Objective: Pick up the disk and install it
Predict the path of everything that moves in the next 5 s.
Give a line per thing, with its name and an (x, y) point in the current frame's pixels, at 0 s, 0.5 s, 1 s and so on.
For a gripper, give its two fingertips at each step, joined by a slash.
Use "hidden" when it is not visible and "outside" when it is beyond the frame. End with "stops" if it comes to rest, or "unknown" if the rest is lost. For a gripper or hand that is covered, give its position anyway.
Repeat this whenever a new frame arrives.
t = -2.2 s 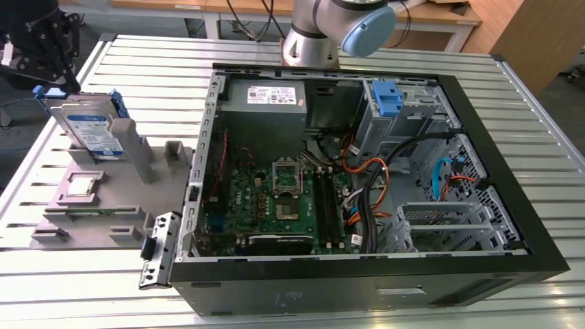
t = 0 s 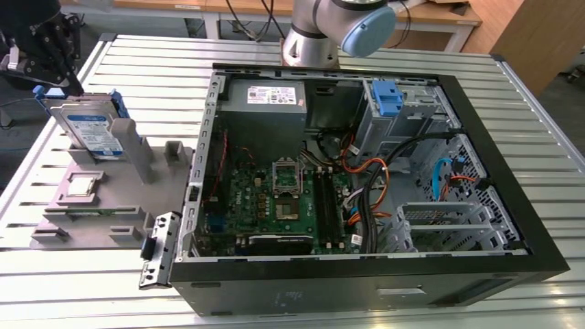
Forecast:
gripper: (76, 94)/(76, 95) (76, 94)/(76, 95) (77, 93)/(75, 96) (80, 89)/(71, 100) (82, 84)/(68, 104) (83, 85)/(68, 104) (85, 88)/(70, 107) (87, 92)/(73, 112) (90, 97)/(76, 116) stops

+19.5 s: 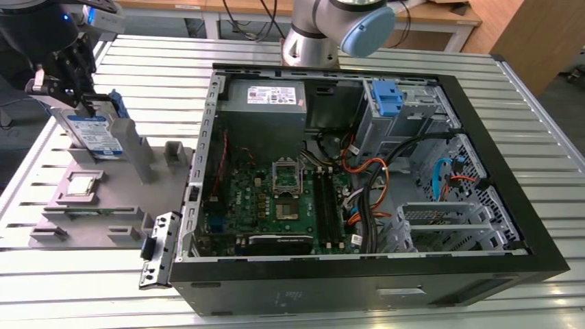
hard disk in blue caddy: (92, 126) (92, 126) (92, 125) (91, 124) (90, 122) (90, 121) (89, 120) (88, 119) stops
gripper: (94, 104)/(88, 116) (94, 104)/(88, 116) (94, 104)/(88, 116) (92, 102)/(87, 113) (91, 101)/(86, 112) (91, 100)/(85, 111) (90, 98)/(84, 110) (89, 96)/(83, 107) stops

